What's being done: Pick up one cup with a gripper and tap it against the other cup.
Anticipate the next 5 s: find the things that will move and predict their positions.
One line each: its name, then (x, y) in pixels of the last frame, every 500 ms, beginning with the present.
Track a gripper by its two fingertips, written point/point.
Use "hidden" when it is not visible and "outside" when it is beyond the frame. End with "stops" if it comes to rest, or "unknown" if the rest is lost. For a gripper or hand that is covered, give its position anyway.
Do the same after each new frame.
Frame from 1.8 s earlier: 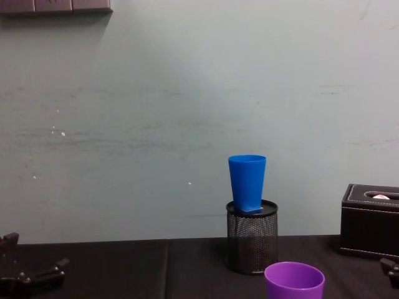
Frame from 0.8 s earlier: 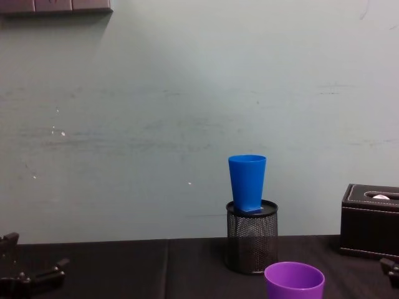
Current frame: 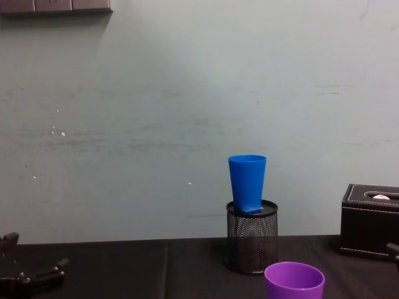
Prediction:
robot's right gripper: (391, 251)/outside outside outside outside/(362, 292) outside/(331, 289) outside/(316, 285) outside/(309, 280) outside/(307, 275) stops

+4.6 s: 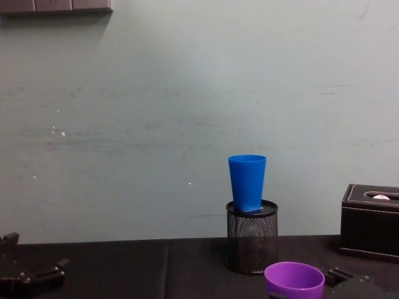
purple plastic cup: (294, 292) (294, 292) (293, 292) (293, 290) (292, 285) (276, 221) (268, 190) stops
robot's right gripper: outside/(307, 274) outside/(307, 274) outside/(307, 274) (274, 297)/(302, 277) (275, 285)/(301, 268) (261, 203)/(285, 192) (252, 169)/(275, 159) (251, 173)/(274, 164) stops

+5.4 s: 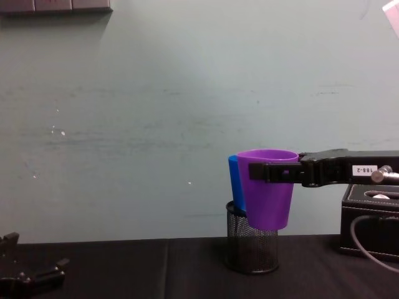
purple plastic cup: (267, 188) (267, 195) (261, 196) (258, 192) (258, 188) (257, 187) (257, 188) (258, 186) (257, 184) stops
robot's right gripper: (251, 171)/(275, 163) (251, 172)/(275, 163) (247, 182)/(272, 176) (243, 177)/(268, 172) (243, 173)/(268, 169) (242, 172)/(267, 168) (243, 172)/(269, 168) (244, 170)/(270, 167) (243, 167)/(268, 164) stops

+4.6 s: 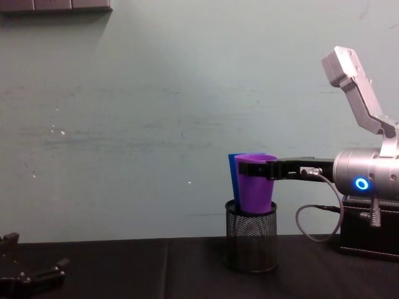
purple plastic cup: (256, 183) (255, 183) (255, 183) (255, 183) (255, 183) (254, 182) (252, 180) (255, 184) (260, 192) (265, 200) (268, 205)
robot's right gripper: (241, 168)/(266, 164) (241, 167)/(266, 164) (241, 167)/(266, 164) (241, 167)/(266, 164) (241, 167)/(266, 164) (241, 166)/(265, 163) (239, 164)/(264, 161) (238, 165)/(264, 161) (241, 168)/(266, 163) (247, 182)/(272, 174) (254, 192)/(279, 183)

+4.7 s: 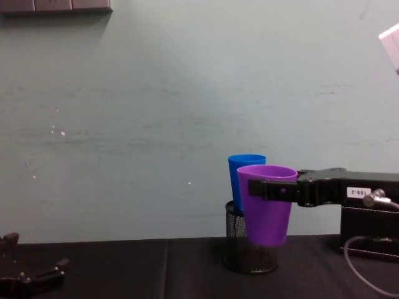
purple plastic cup: (267, 204) (269, 206) (271, 208) (271, 207) (271, 207) (271, 207) (274, 231) (277, 258) (279, 284) (281, 293) (283, 294)
robot's right gripper: (252, 188)/(276, 179) (254, 192)/(279, 183) (254, 191)/(279, 182) (254, 191)/(279, 182) (254, 191)/(279, 182) (254, 191)/(279, 182) (252, 201)/(277, 190) (261, 251)/(286, 235) (261, 292)/(286, 271) outside/(290, 283) outside/(290, 286)

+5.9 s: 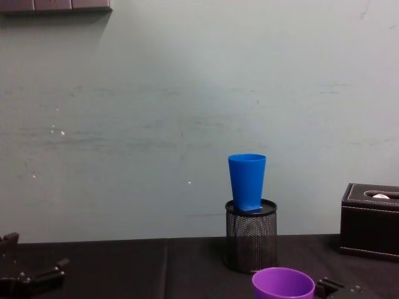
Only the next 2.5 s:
robot's right gripper: outside/(296, 285) (262, 280)/(298, 252) (319, 217)/(367, 206) (346, 249)/(398, 239) (344, 245)/(396, 235) (344, 244)/(396, 234)

